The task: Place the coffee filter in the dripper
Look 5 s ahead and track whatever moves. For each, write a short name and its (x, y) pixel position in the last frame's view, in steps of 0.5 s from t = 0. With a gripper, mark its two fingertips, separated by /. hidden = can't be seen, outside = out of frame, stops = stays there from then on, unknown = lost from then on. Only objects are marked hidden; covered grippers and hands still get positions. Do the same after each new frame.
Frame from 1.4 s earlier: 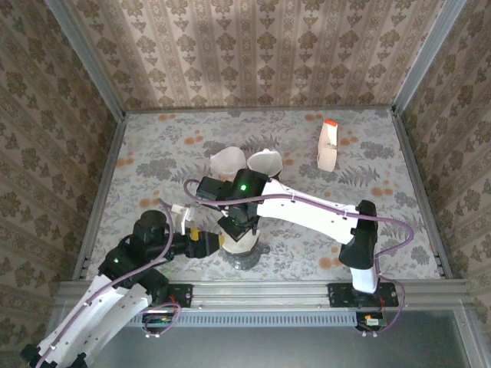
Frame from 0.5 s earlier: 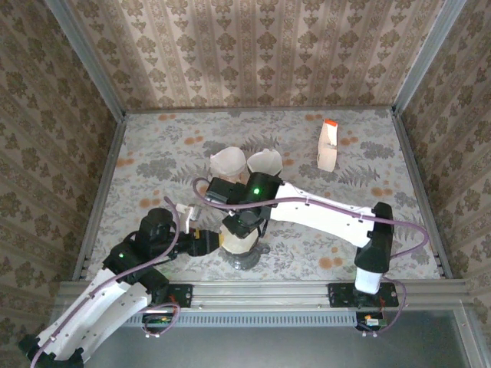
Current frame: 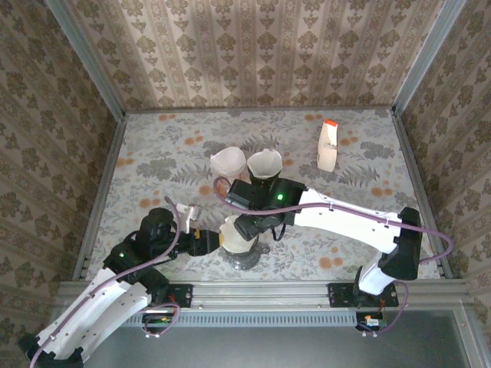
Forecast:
robot's right gripper: (246, 227)/(261, 215) (249, 222)/(266, 211) (254, 232)/(272, 221) (240, 232)/(260, 220) (241, 235)/(260, 224) (240, 237)/(259, 226) (240, 238)/(259, 226) (240, 237)/(259, 225) (247, 227)/(266, 217) (255, 230)/(272, 221) (253, 231)/(273, 220)

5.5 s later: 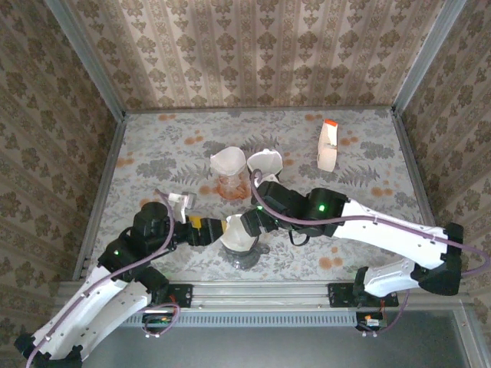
robot's left gripper: (208, 220)/(225, 223) (197, 222)/(215, 223) (196, 248)/(211, 243) (211, 246)/(225, 241) (201, 239)/(217, 233) (212, 227)/(229, 231) (214, 227)/(229, 231) (213, 226)/(227, 230) (213, 229)/(227, 232) (215, 226)/(232, 230) (216, 225)/(229, 228)
robot's right gripper: (249, 218)/(278, 203) (260, 215)/(289, 202) (273, 210)/(304, 198) (280, 209)/(310, 198) (274, 213)/(304, 201) (258, 233)/(281, 219) (257, 231)/(279, 218) (260, 232)/(278, 221) (252, 232)/(274, 217) (251, 237)/(270, 223) (242, 234)/(264, 218)

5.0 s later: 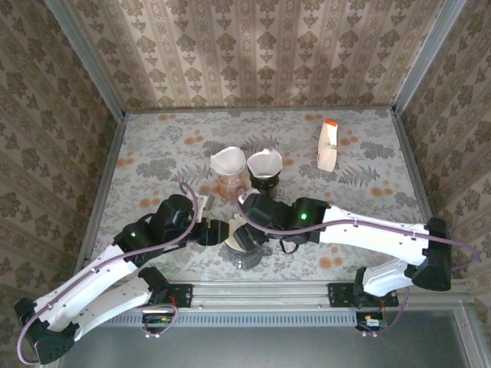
robot's right gripper: (241, 234)/(264, 218) (245, 235)/(267, 220) (246, 234)/(268, 219) (246, 236)/(268, 222) (245, 237)/(266, 223) (245, 237)/(266, 223) (244, 237)/(265, 223) (244, 237)/(265, 222) (246, 230)/(268, 216) (260, 230)/(282, 217) (257, 232)/(280, 217)

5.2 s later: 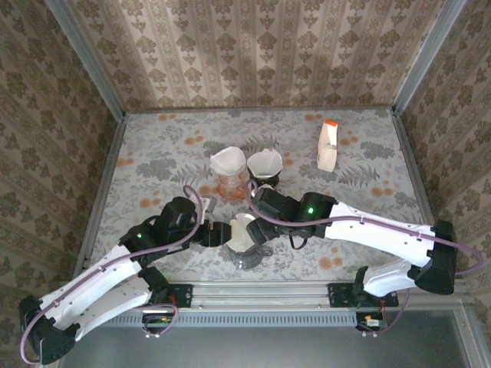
robot's left gripper: (219, 228)/(232, 231) (220, 228)/(232, 230) (220, 228)/(232, 231) (219, 228)/(234, 230) (220, 228)/(233, 230) (220, 228)/(232, 230) (218, 227)/(233, 229) (214, 223)/(233, 226) (182, 205)/(207, 203) (157, 186)/(181, 175) (140, 181)/(167, 177)
robot's right gripper: (255, 229)/(278, 215) (258, 224)/(269, 217) (258, 226)/(263, 223) (258, 227)/(258, 226) (252, 230)/(264, 221) (254, 237)/(271, 223) (256, 234)/(275, 219) (258, 226)/(281, 211) (275, 200)/(307, 190) (311, 178)/(343, 181) (313, 179)/(343, 183)

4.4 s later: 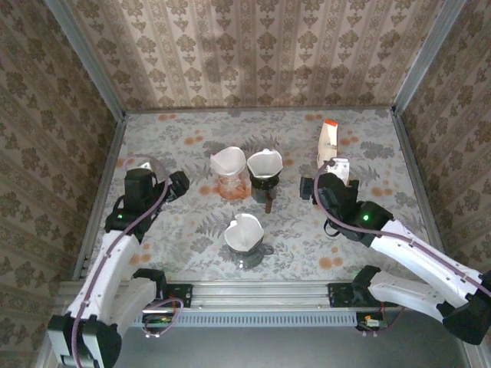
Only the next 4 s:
robot's left gripper: (158, 190)/(182, 178) (142, 180)/(170, 175) (133, 177)/(161, 173) (144, 178)/(170, 176) stops
robot's right gripper: (309, 178)/(341, 180) (312, 180)/(343, 184) (315, 179)/(345, 183) (317, 179)/(347, 183) (334, 172)/(364, 176) (333, 173)/(361, 175) (329, 169)/(356, 170) stops

